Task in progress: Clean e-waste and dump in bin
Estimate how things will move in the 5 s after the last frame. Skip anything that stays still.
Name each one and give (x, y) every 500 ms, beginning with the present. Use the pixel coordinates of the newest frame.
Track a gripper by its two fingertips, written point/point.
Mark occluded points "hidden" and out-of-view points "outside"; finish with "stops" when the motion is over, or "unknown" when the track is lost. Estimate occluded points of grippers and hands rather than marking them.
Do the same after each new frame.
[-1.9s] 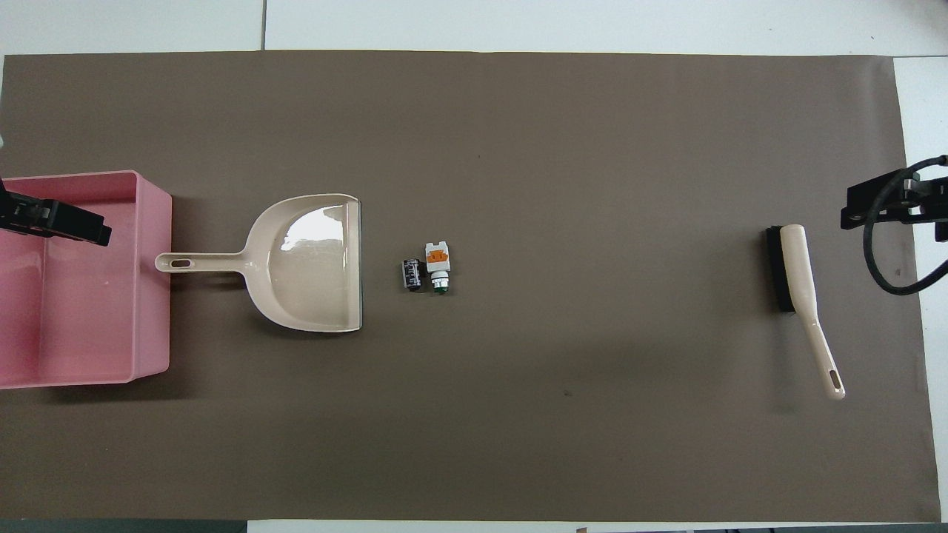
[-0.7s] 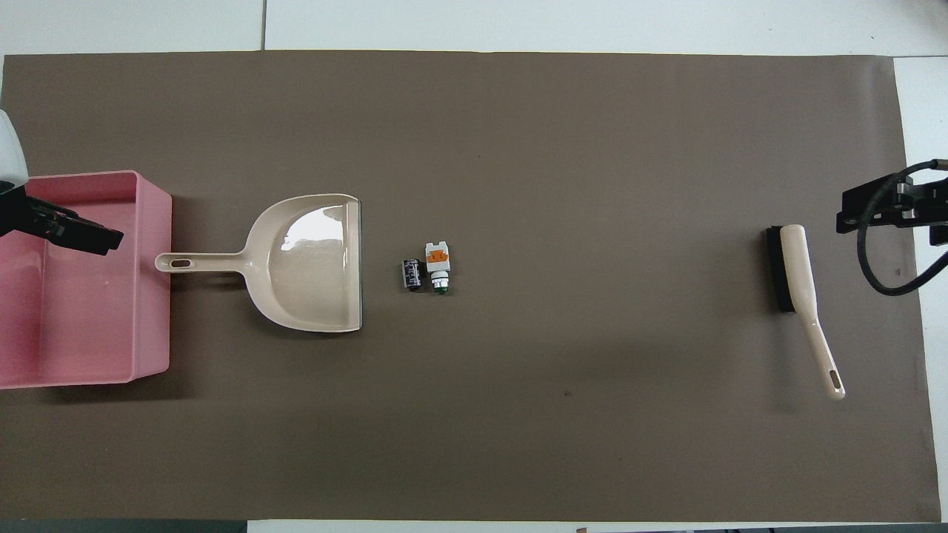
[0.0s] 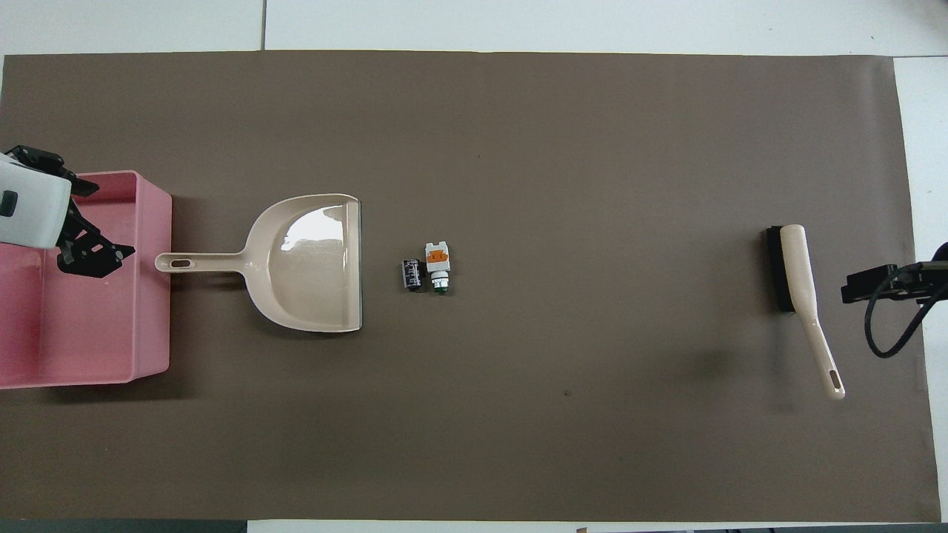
beige dustpan: (293, 264) (293, 264) (293, 264) (293, 264) (293, 264) (293, 264) (294, 264) (302, 263) (314, 268) (320, 275) (320, 275)
beige hand brush with black bristles: (801, 295) (801, 295) (801, 295) (804, 295) (810, 292) (792, 273) (729, 267) (636, 281) (546, 295) (475, 300) (432, 309)
black capacitor: (412, 274) (412, 274) (412, 274) (412, 274) (412, 274) (412, 274) (412, 274) (412, 274) (412, 274) (411, 274) (393, 279)
white push-button switch: (437, 266) (437, 266) (437, 266) (437, 266) (437, 266) (437, 266) (437, 266) (437, 266) (437, 266) (434, 266) (412, 271)
robot's left gripper: (122, 249)/(88, 191) (140, 256)/(124, 197) (176, 265)/(170, 208) (201, 275)/(195, 223) (211, 293)/(205, 241) (215, 300)/(209, 251) (217, 289)/(214, 269) (212, 275)/(211, 256) (235, 281)/(235, 262) (237, 288)/(237, 269) (238, 290)/(237, 271)
robot's right gripper: (922, 292)/(851, 292) (870, 331)/(811, 331) (855, 355)/(802, 353) (844, 356)/(806, 355) (829, 356)/(813, 355) (820, 340)/(803, 340) (762, 328)/(744, 331) (656, 353)/(637, 354) (566, 356)/(549, 358) (492, 356)/(476, 359) (454, 363)/(438, 365)

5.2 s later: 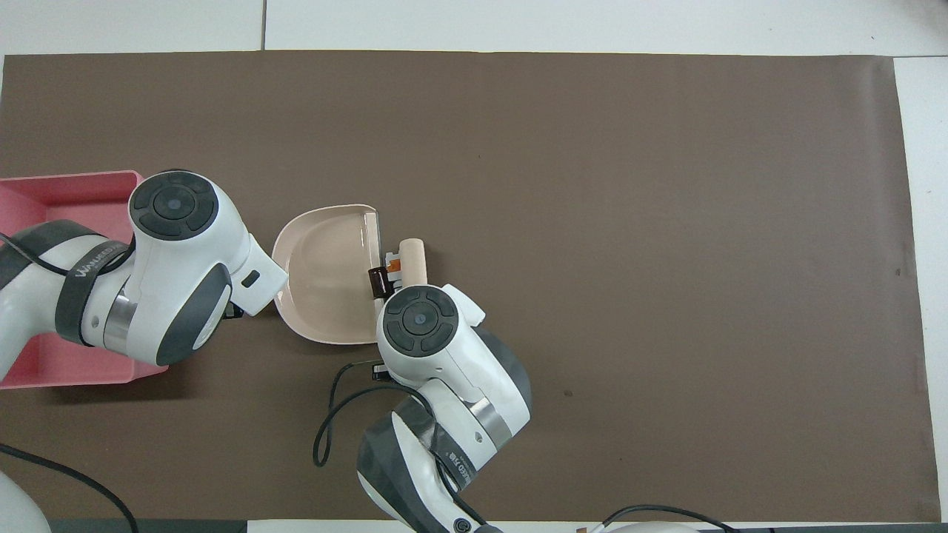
beige dustpan: (320, 275) (319, 275) (316, 275) (322, 276) (342, 272) (357, 259) (324, 227) (190, 196) (81, 218) (28, 243) hidden
beige hand brush with black bristles: (416, 315) (364, 333) (364, 332) (446, 307) (591, 255) (773, 217) (823, 234) (809, 260) (810, 268) stops
black capacitor: (379, 283) (302, 276) (328, 278) (340, 279) (355, 272) (340, 248) (313, 224) (185, 194) (87, 207) hidden (116, 262)
white push-button switch: (397, 275) (343, 292) (342, 296) (353, 296) (372, 290) (381, 279) (320, 255) (189, 229) (95, 238) hidden (37, 261)
robot's left gripper: (238, 290)/(237, 271) (237, 290)/(236, 272) (234, 290)/(233, 272) (238, 288)/(237, 270) (267, 283)/(268, 265) (284, 277)/(284, 258) (257, 265)/(257, 246) (123, 242)/(123, 221) outside outside outside
robot's right gripper: (431, 372)/(416, 374) (366, 399)/(350, 399) (364, 398)/(347, 397) (446, 389)/(428, 389) (607, 326)/(588, 326) (803, 297)/(782, 296) (849, 298)/(831, 299) (833, 322)/(816, 321) (833, 330)/(817, 330) (855, 315)/(808, 318) (898, 220)/(828, 225)

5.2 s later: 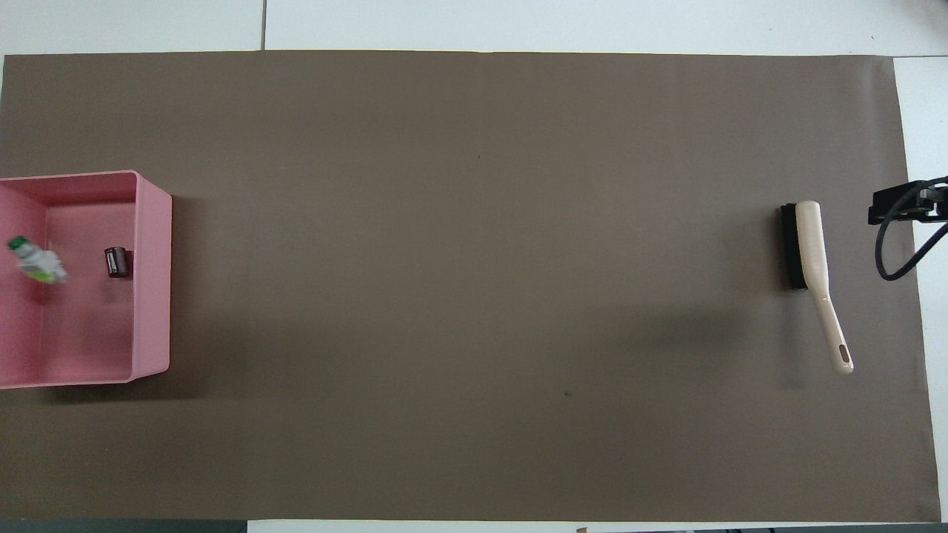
beige dustpan: hidden hidden hidden hidden (79, 226) (215, 271) (285, 287) (306, 293) stops
white push-button switch: (37, 261) (118, 273) (117, 277) (117, 277) hidden (117, 277) hidden hidden hidden (117, 277) (117, 277)
robot's left gripper: outside outside outside outside outside (122, 264)/(128, 243) (205, 283)/(209, 264) (224, 285)/(228, 267) (216, 302)/(221, 253) (131, 279)/(122, 216) (67, 276)/(36, 218)
robot's right gripper: outside/(873, 214) outside/(915, 223) outside/(874, 228) outside/(868, 228) (945, 235)/(855, 225) (947, 234)/(856, 226) (943, 234)/(853, 226) stops

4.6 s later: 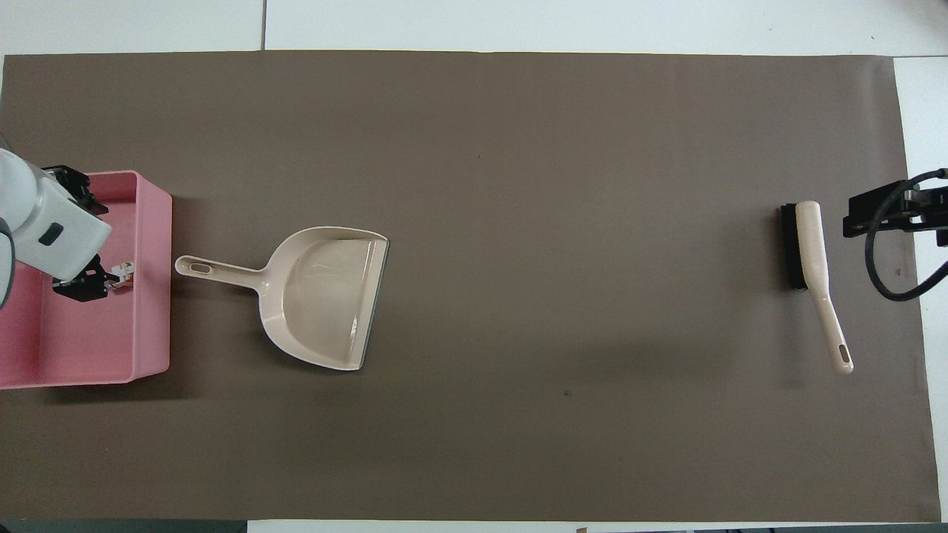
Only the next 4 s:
robot's left gripper: (110, 277)/(98, 213) (59, 277)/(23, 223) (30, 276)/outside (3, 280)/outside (20, 277)/outside (22, 254)/outside (24, 241)/outside stops

